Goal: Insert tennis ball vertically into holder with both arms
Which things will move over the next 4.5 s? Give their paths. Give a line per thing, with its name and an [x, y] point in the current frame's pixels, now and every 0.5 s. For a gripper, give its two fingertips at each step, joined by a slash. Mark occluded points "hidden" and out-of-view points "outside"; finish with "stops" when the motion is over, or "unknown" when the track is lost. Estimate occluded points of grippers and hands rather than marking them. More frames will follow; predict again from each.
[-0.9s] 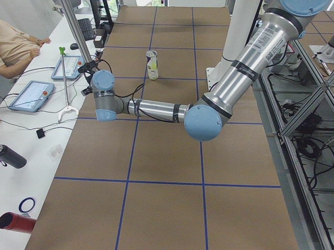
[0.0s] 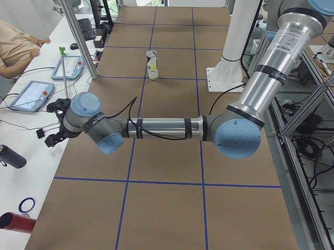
robot's left gripper: [55, 141]/[75, 132] [41, 176]/[64, 169] [43, 171]/[68, 165] [73, 199]/[91, 186] [118, 197]/[123, 178] [123, 185]/[126, 166] [120, 182]/[126, 163] [116, 181]/[124, 162] [115, 185]/[124, 166] [116, 187]/[124, 169]

